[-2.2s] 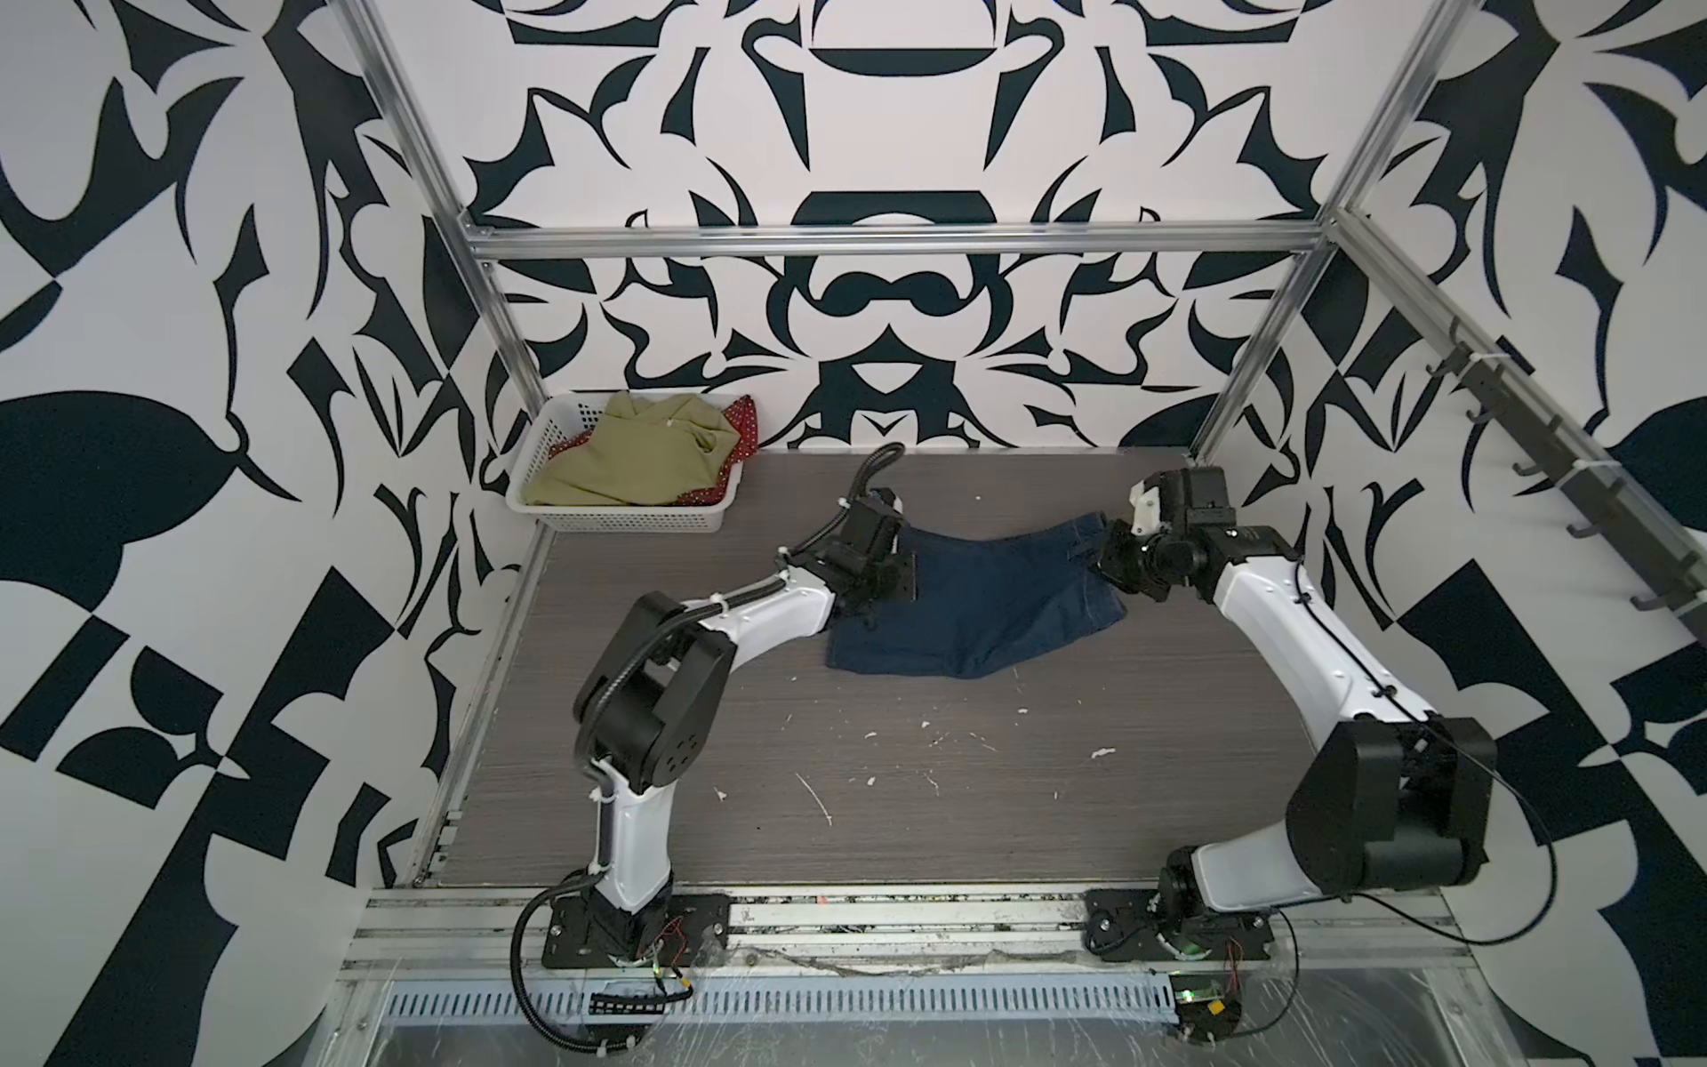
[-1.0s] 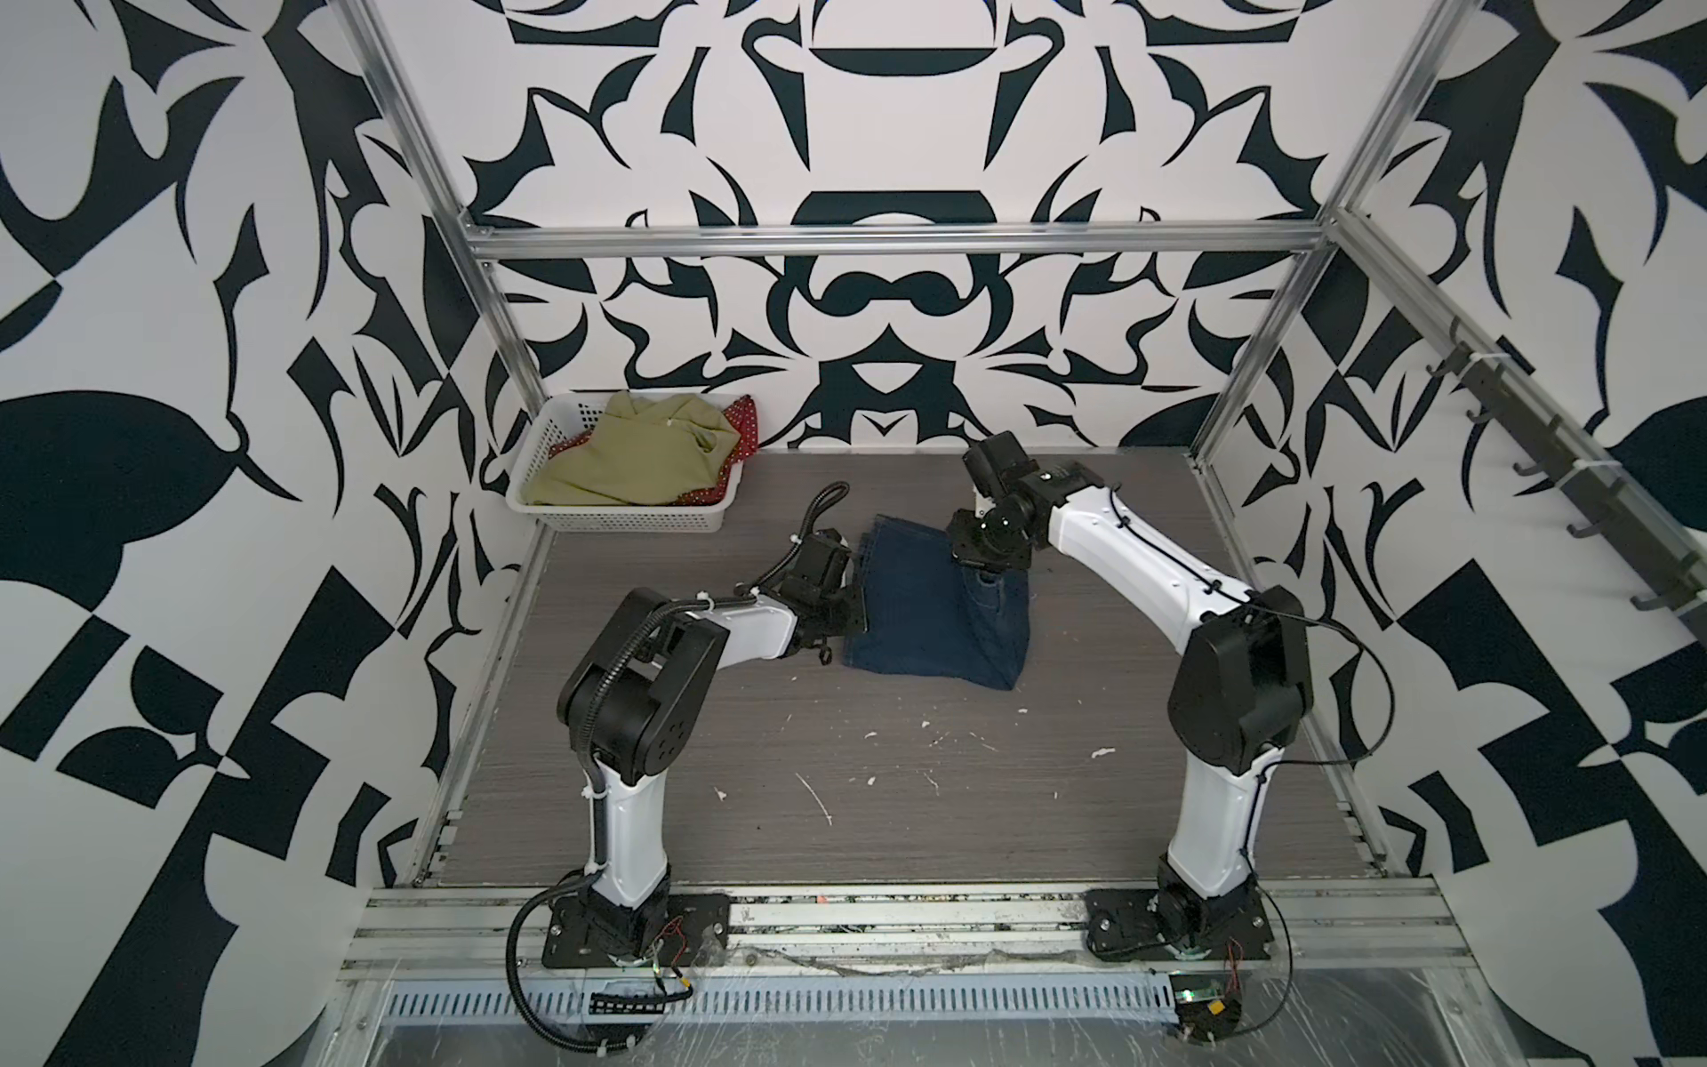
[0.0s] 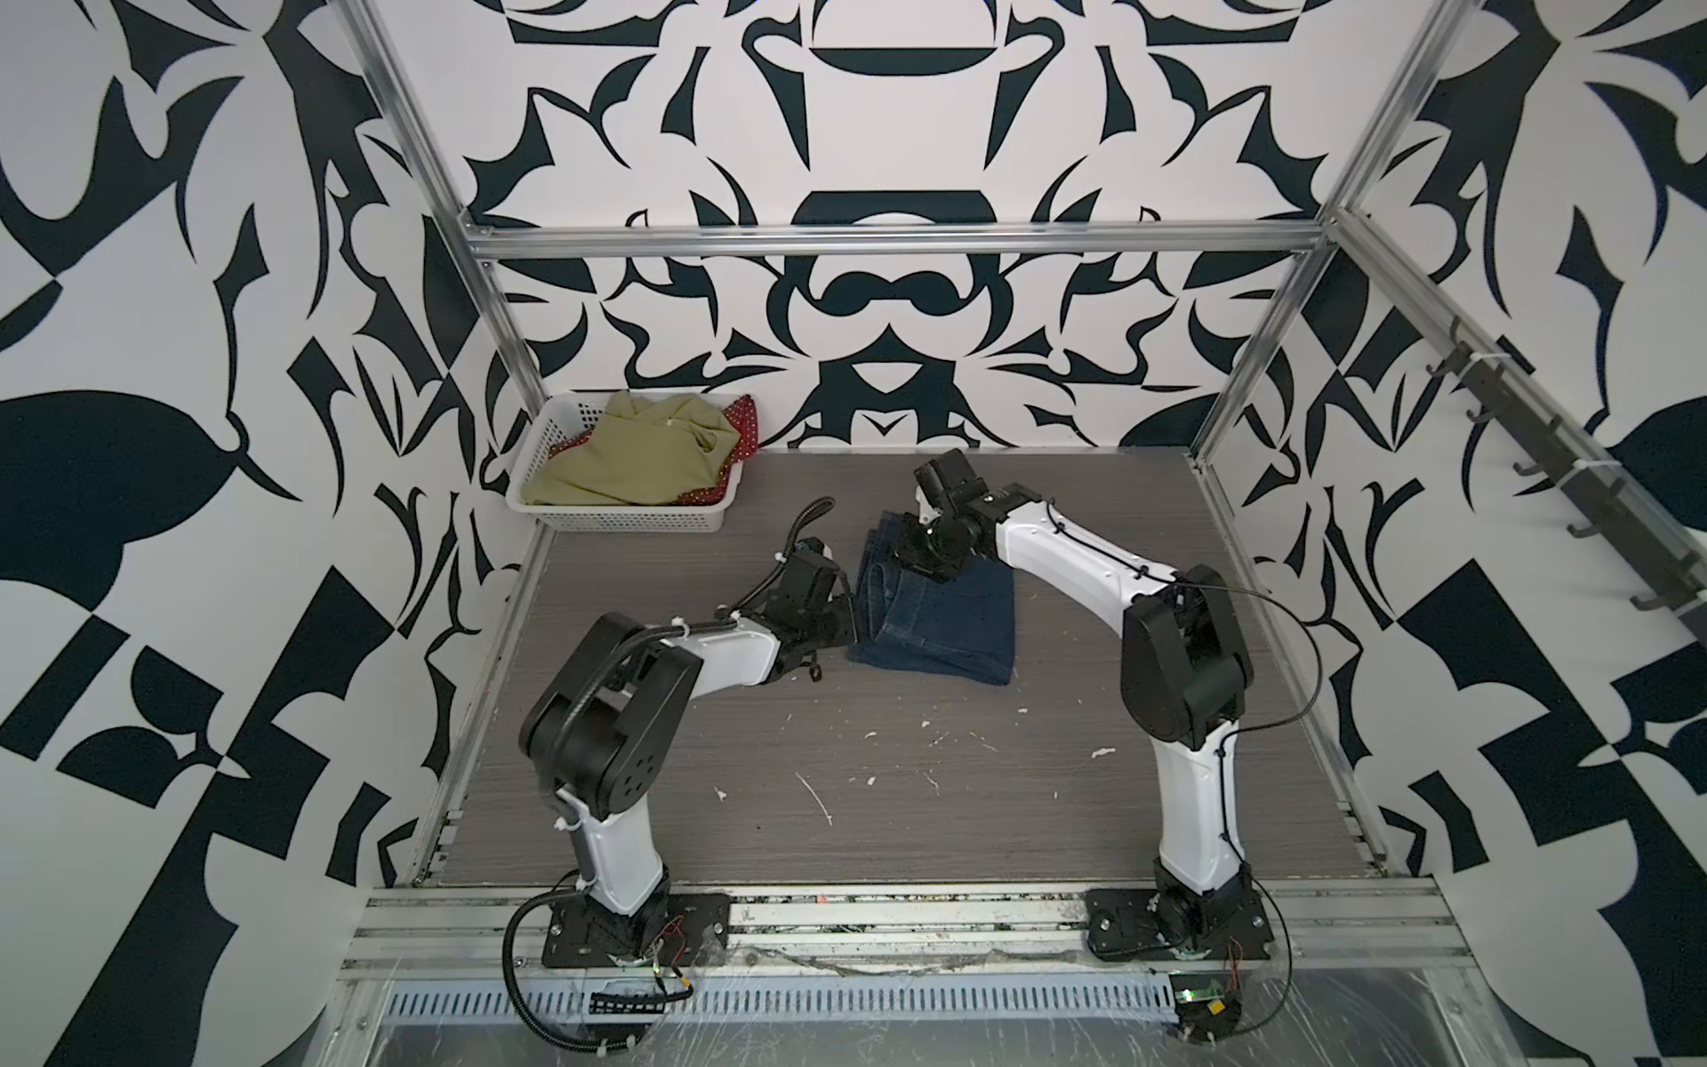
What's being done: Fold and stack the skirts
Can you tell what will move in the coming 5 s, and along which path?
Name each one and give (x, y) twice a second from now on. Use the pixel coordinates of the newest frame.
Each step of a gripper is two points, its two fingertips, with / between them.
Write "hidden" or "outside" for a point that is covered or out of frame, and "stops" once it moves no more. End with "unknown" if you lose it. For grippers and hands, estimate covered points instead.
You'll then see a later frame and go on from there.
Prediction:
left gripper: (856, 635)/(856, 608) (862, 592)/(862, 555) (901, 651)/(901, 630) (895, 623)/(895, 605) (889, 596)/(889, 580) (883, 568)/(883, 555) (875, 582)/(875, 568) (848, 584)/(848, 568) (868, 585)/(868, 569) stops
right gripper: (893, 544)/(896, 558) (931, 536)/(934, 566) (982, 616)/(987, 638) (989, 596)/(993, 614) (996, 575)/(999, 591) (1003, 555)/(1006, 568) (995, 558)/(998, 571) stops

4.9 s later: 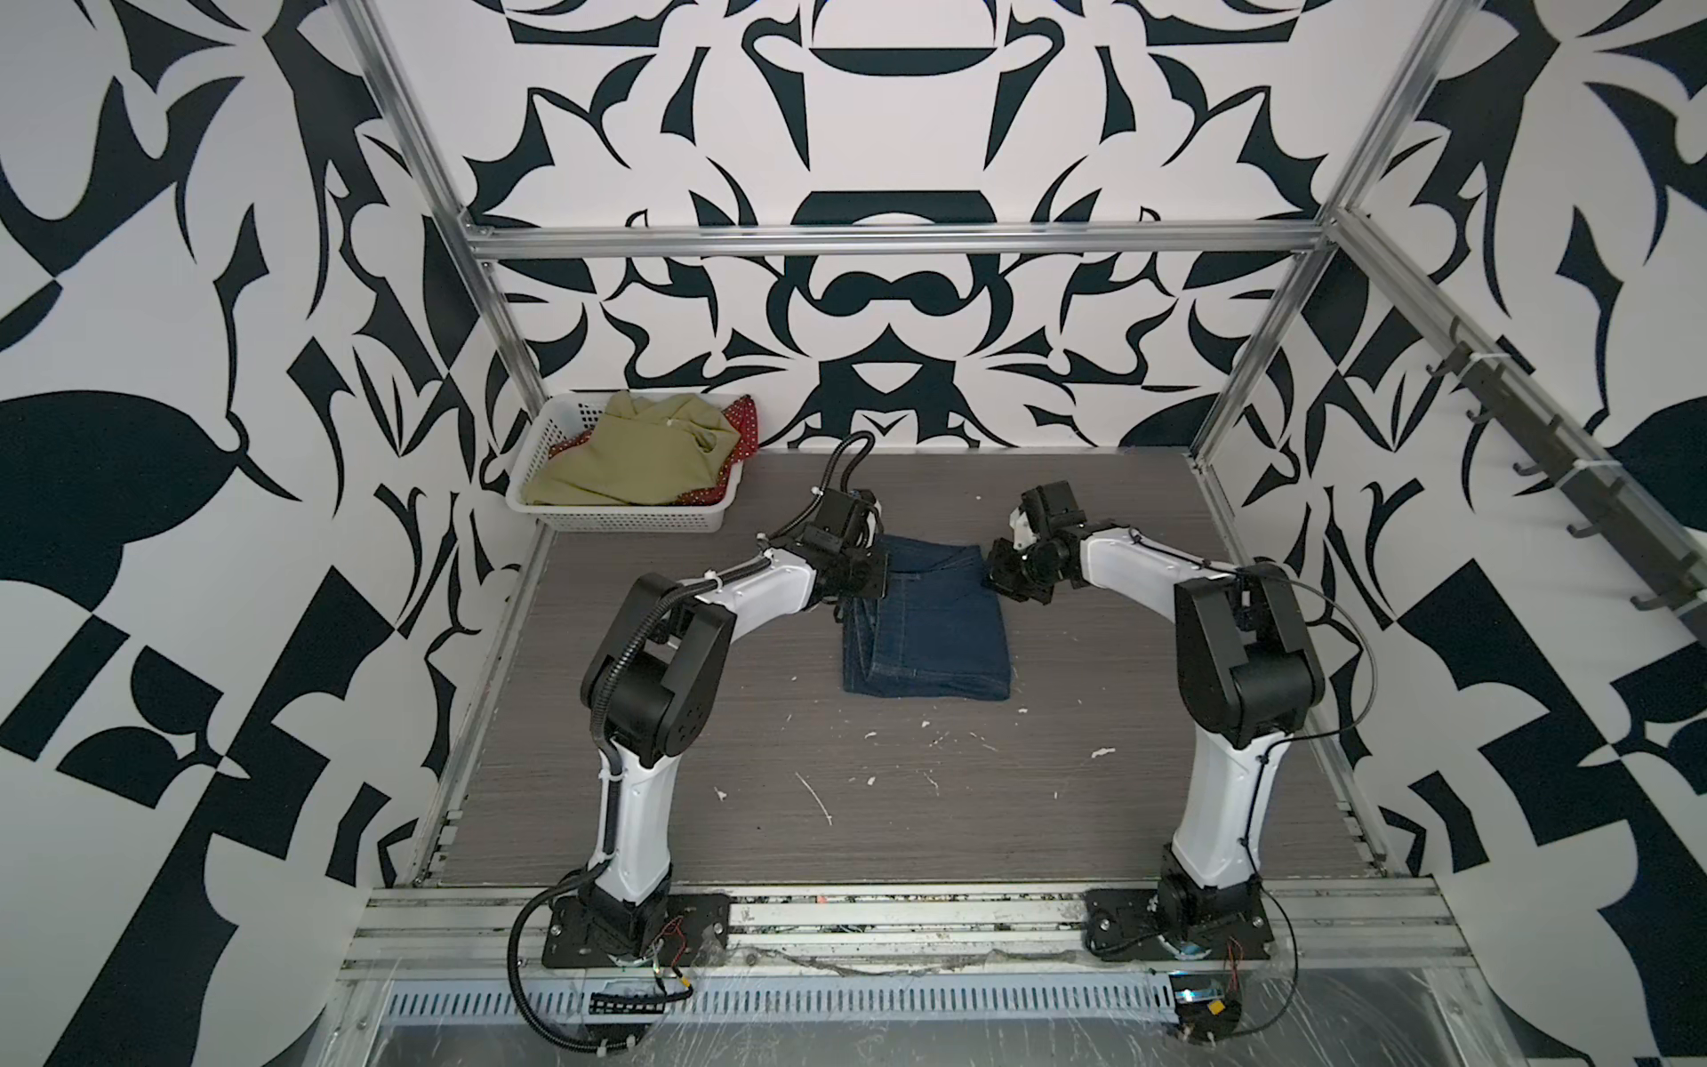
blue denim skirt: (926, 619) (923, 621) (923, 622) (923, 619) (918, 611) (1024, 542) (1100, 510) (1129, 503) stops
left gripper: (883, 587)/(883, 571) (868, 583)/(868, 567) (881, 615)/(883, 586) (873, 651)/(876, 632) (877, 649)/(880, 627) (878, 648)/(891, 606) (873, 654)/(894, 604) (872, 654)/(891, 603) (872, 649)/(893, 596) (876, 630)/(893, 575) (801, 530)/(807, 487)
right gripper: (987, 560)/(990, 574) (987, 556)/(994, 580) (993, 595)/(1005, 619) (983, 601)/(991, 617) (979, 600)/(985, 611) (1072, 516)/(1076, 527) (1134, 484)/(1137, 495) (1154, 481)/(1157, 492) (1155, 469)/(1162, 489) (1121, 445)/(1127, 479) (986, 489)/(1002, 526)

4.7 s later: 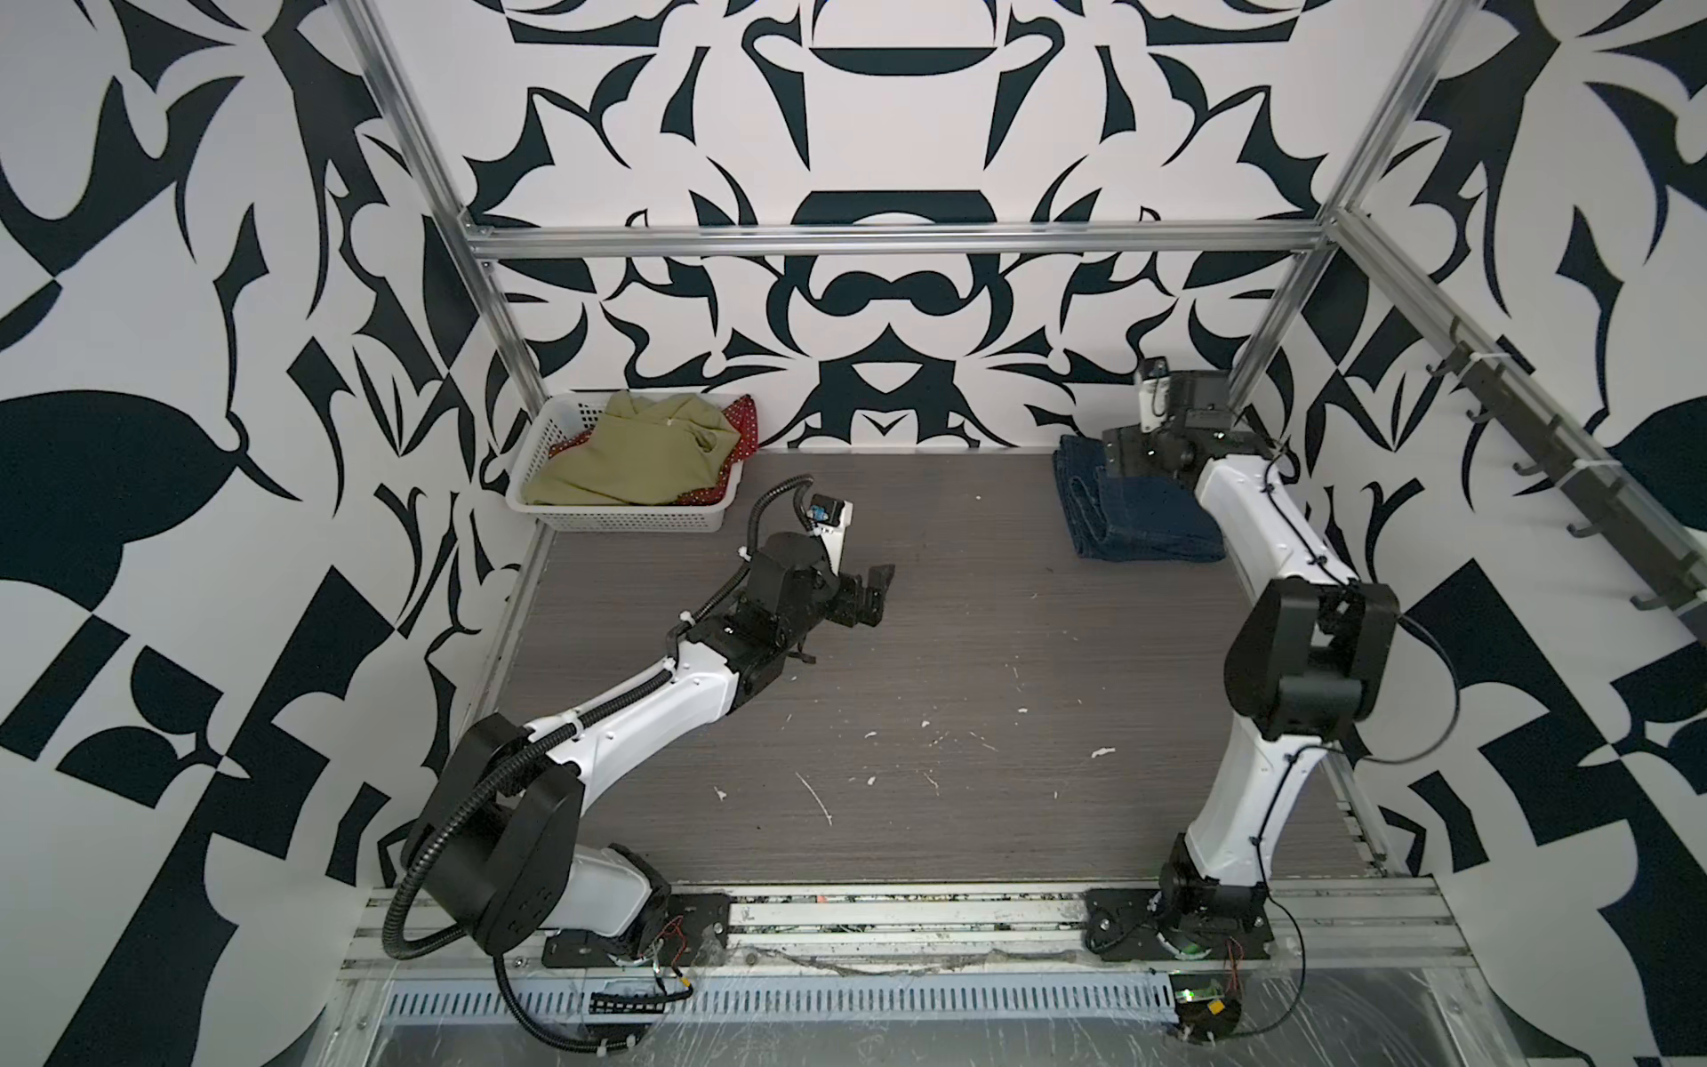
olive green skirt: (637, 453) (637, 453) (637, 453) (636, 453) (635, 453) (635, 446) (635, 429) (689, 437) (781, 475) (866, 583) (878, 595)
left gripper: (878, 622)/(893, 566) (750, 469)/(750, 435) (709, 477)/(709, 445) (704, 474)/(704, 449) (697, 469)/(697, 454) (689, 444)/(689, 433) (679, 388)/(679, 375) (706, 332)/(709, 318) (767, 303)/(772, 289) (860, 449)/(865, 431) (833, 578)/(835, 532)
right gripper: (1104, 435)/(1110, 475) (907, 525)/(931, 560) (872, 539)/(907, 576) (863, 543)/(899, 581) (859, 546)/(895, 583) (858, 547)/(896, 585) (862, 549)/(902, 588) (874, 551)/(913, 593) (900, 549)/(936, 596) (976, 530)/(999, 585) (973, 540)/(991, 585)

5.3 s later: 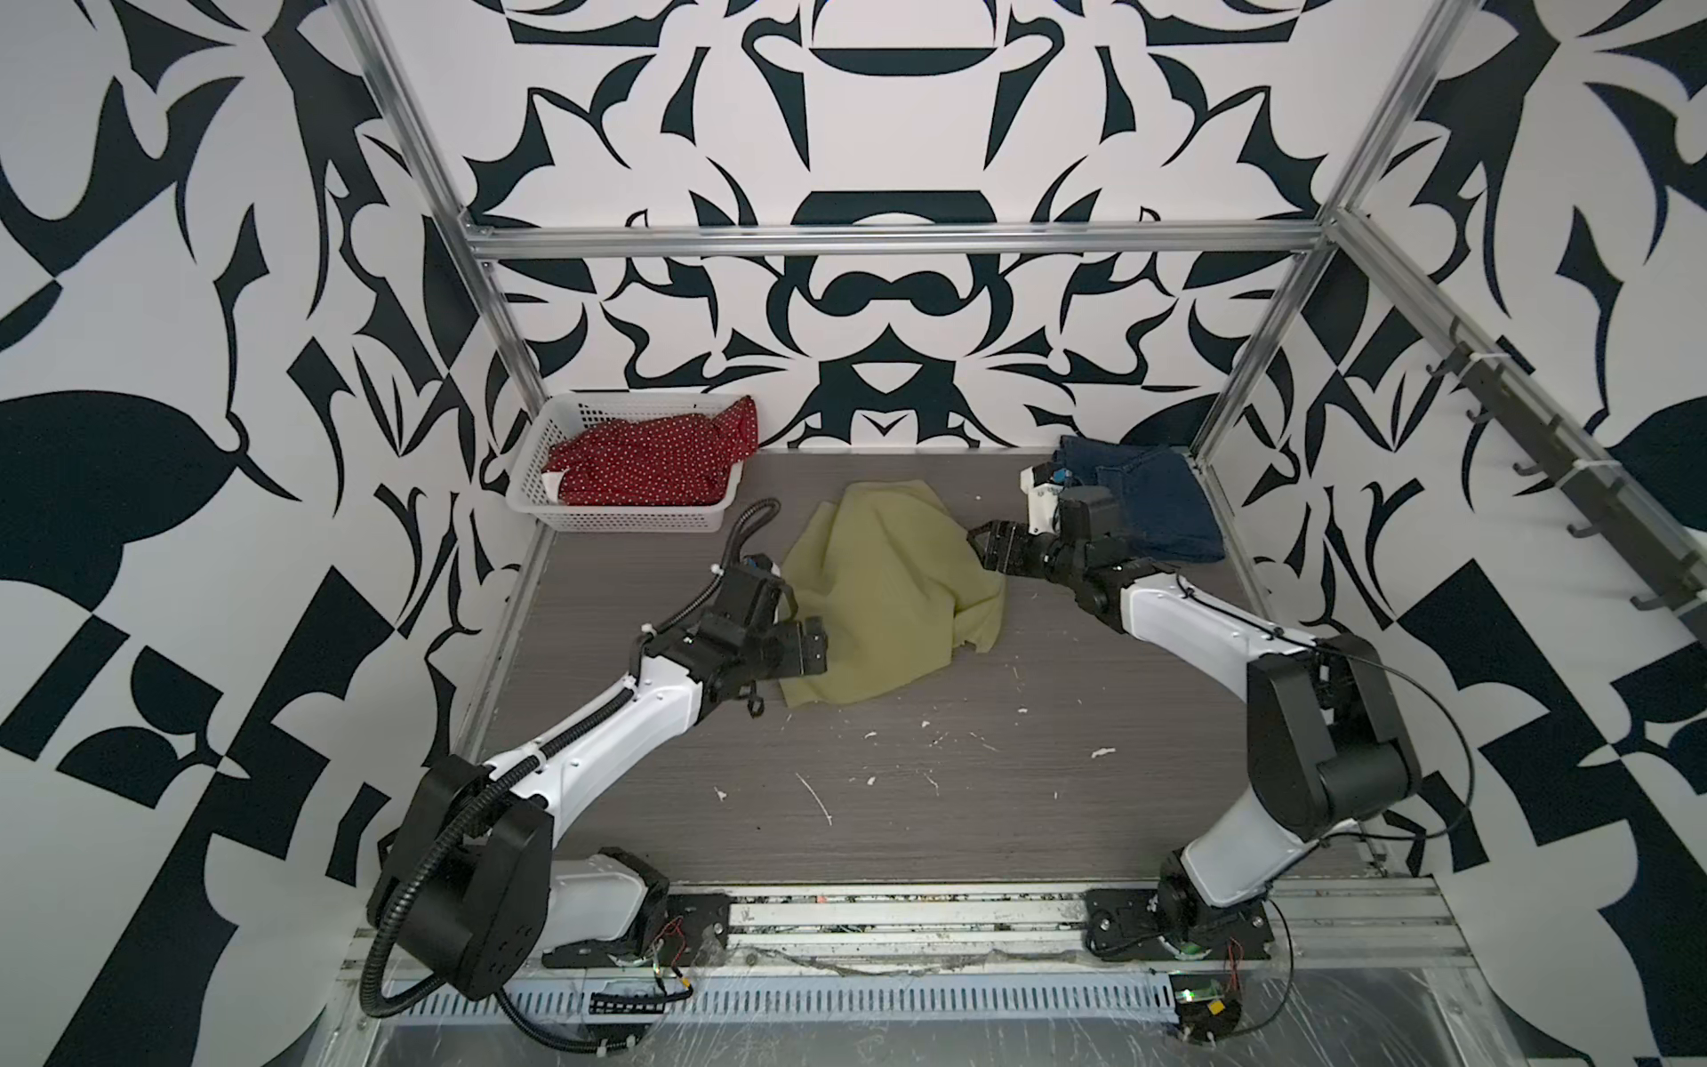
olive green skirt: (878, 595) (878, 595) (803, 635) (748, 668) (731, 680) (731, 683) (800, 662) (843, 694) stops
left gripper: (824, 670)/(822, 622) (800, 702)/(798, 683) (705, 625)/(700, 607) (684, 592)/(679, 573) (690, 593)/(684, 574) (689, 592)/(683, 573) (709, 584)/(704, 566) (739, 571)/(736, 558) (744, 555)/(742, 544) stops
right gripper: (968, 531)/(984, 566) (957, 517)/(974, 550) (948, 512)/(966, 540) (899, 535)/(920, 557) (833, 568)/(854, 585) (829, 592)/(844, 603) (936, 592)/(944, 603) (1019, 664)/(1032, 696) (934, 539)/(947, 563) (921, 542)/(938, 563) (915, 548)/(928, 561)

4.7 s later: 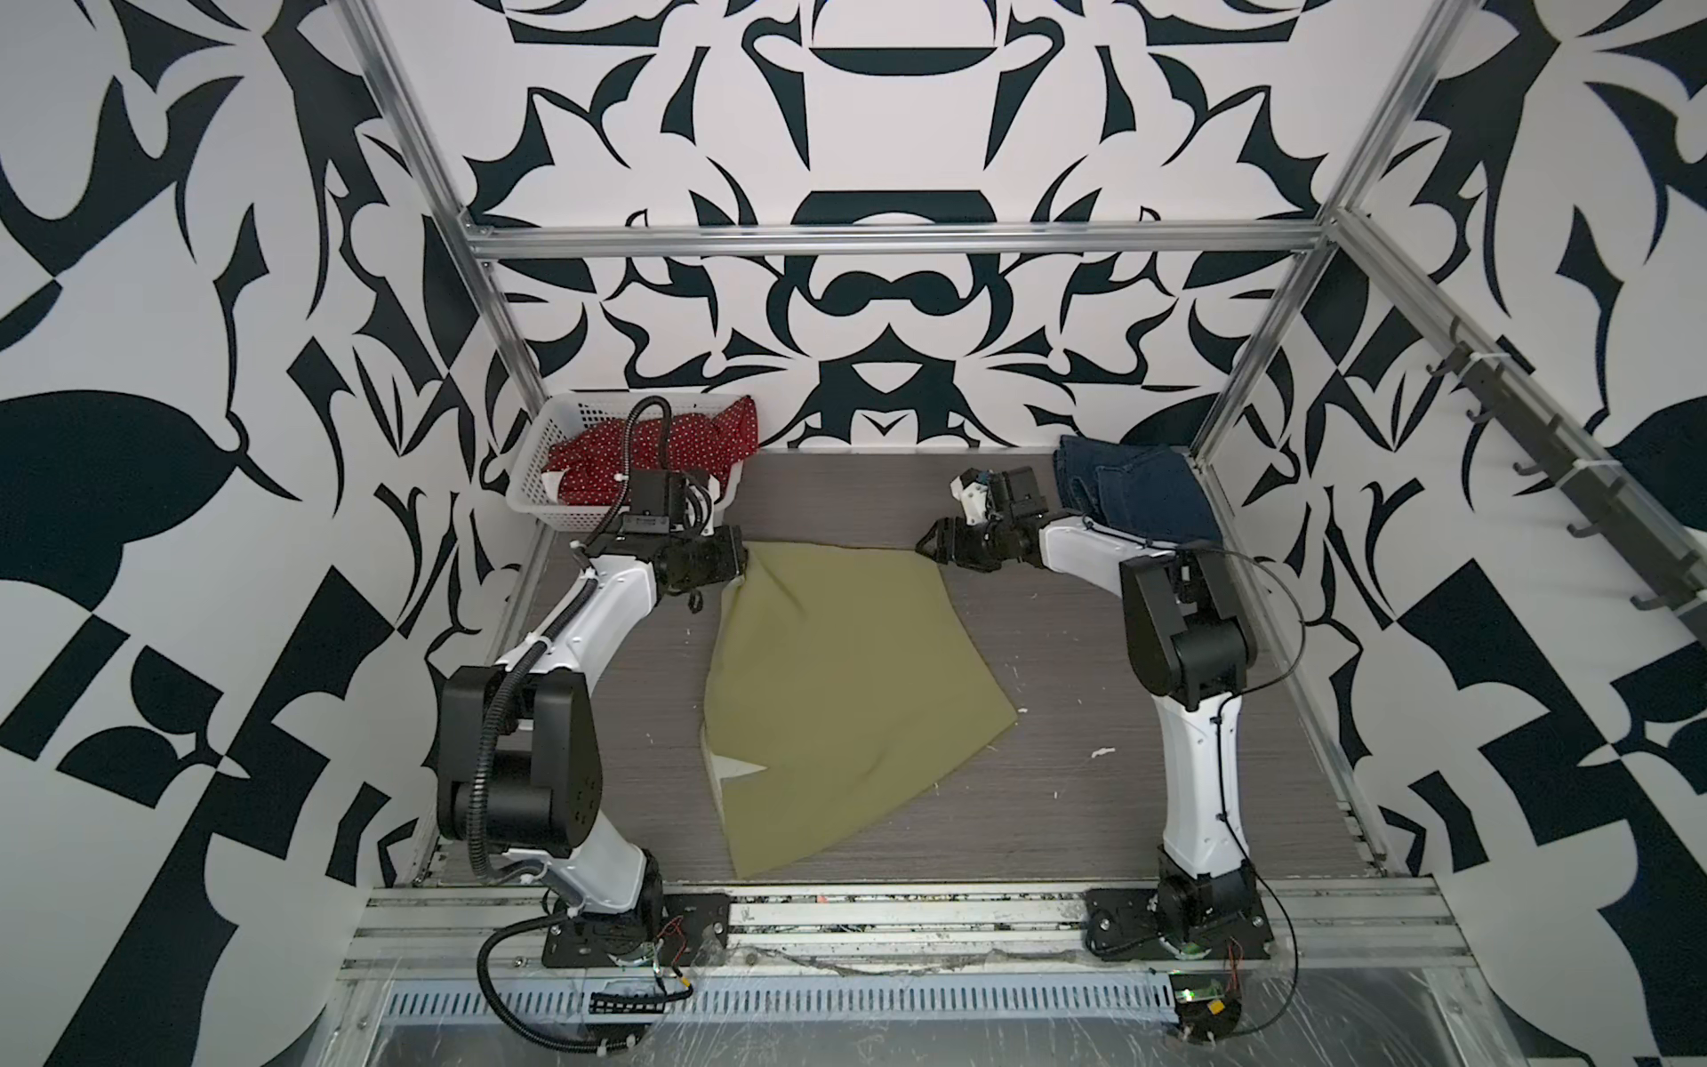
olive green skirt: (843, 694) (840, 694) (861, 619) (879, 545) (868, 473) (866, 399) (908, 472) (942, 568) stops
left gripper: (747, 558)/(744, 547) (739, 555)/(736, 544) (729, 518)/(728, 504) (721, 477)/(721, 461) (735, 385)/(735, 369) (751, 318)/(751, 302) (776, 493)/(788, 453) (803, 639)/(820, 583) (811, 631)/(818, 588) (806, 630)/(811, 592) (798, 619)/(802, 590)
right gripper: (915, 544)/(934, 563) (915, 552)/(923, 560) (967, 507)/(975, 516) (1016, 461)/(1024, 472) (1013, 411)/(1020, 423) (1017, 366)/(1022, 380) (1047, 476)/(1063, 513) (1055, 591)/(1076, 639) (1036, 611)/(1056, 643) (1035, 628)/(1055, 654) (1036, 638)/(1052, 656)

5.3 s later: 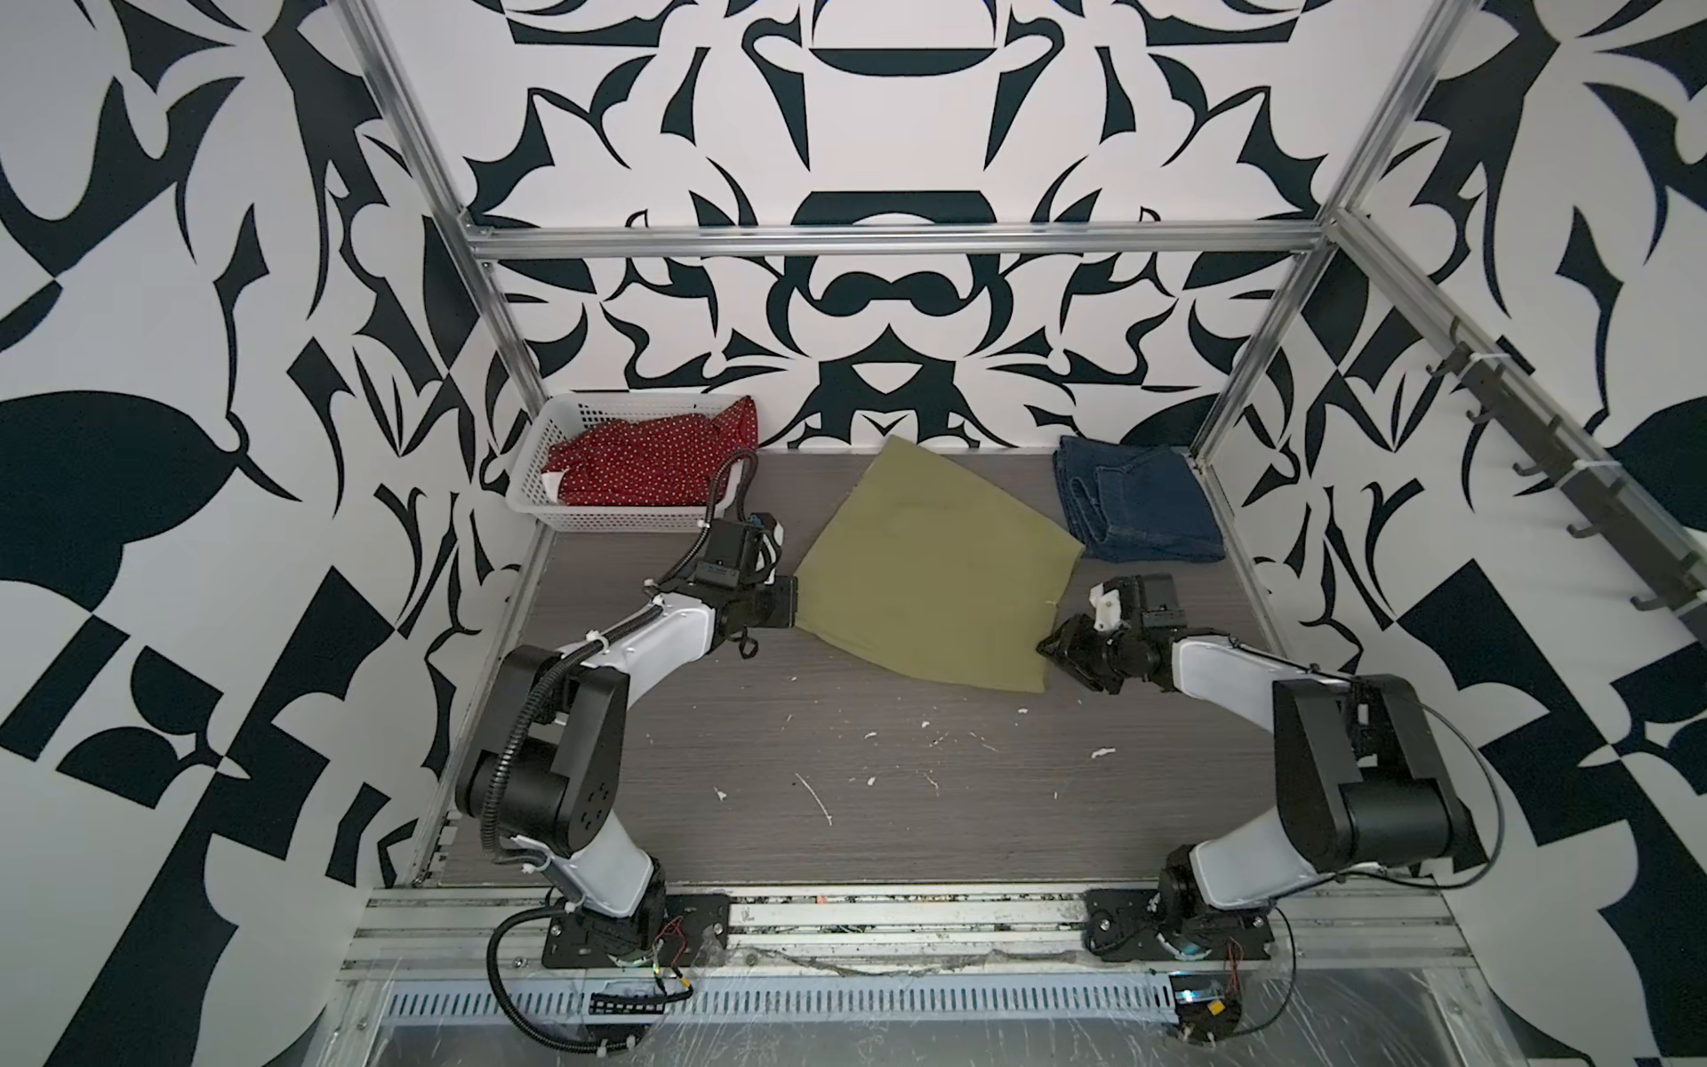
olive green skirt: (936, 571) (936, 568) (928, 627) (927, 628) (926, 629) (926, 630) (912, 630) (907, 632) (906, 618) (904, 603) (903, 599)
left gripper: (795, 616)/(798, 595) (789, 616)/(792, 598) (763, 686)/(763, 664) (796, 641)/(798, 613) (828, 596)/(833, 562) (835, 579)/(837, 566) (808, 606)/(808, 592) (789, 587)/(789, 574) (800, 557)/(800, 543) (811, 526)/(811, 513) (817, 551)/(815, 521)
right gripper: (1038, 643)/(1048, 656) (1038, 638)/(1048, 651) (1048, 704)/(1059, 718) (1054, 651)/(1069, 670) (1060, 598)/(1078, 623) (1054, 598)/(1064, 611) (1027, 574)/(1038, 587) (1021, 544)/(1032, 558) (1006, 542)/(1016, 555) (990, 539)/(1001, 553) (1013, 546)/(1030, 575)

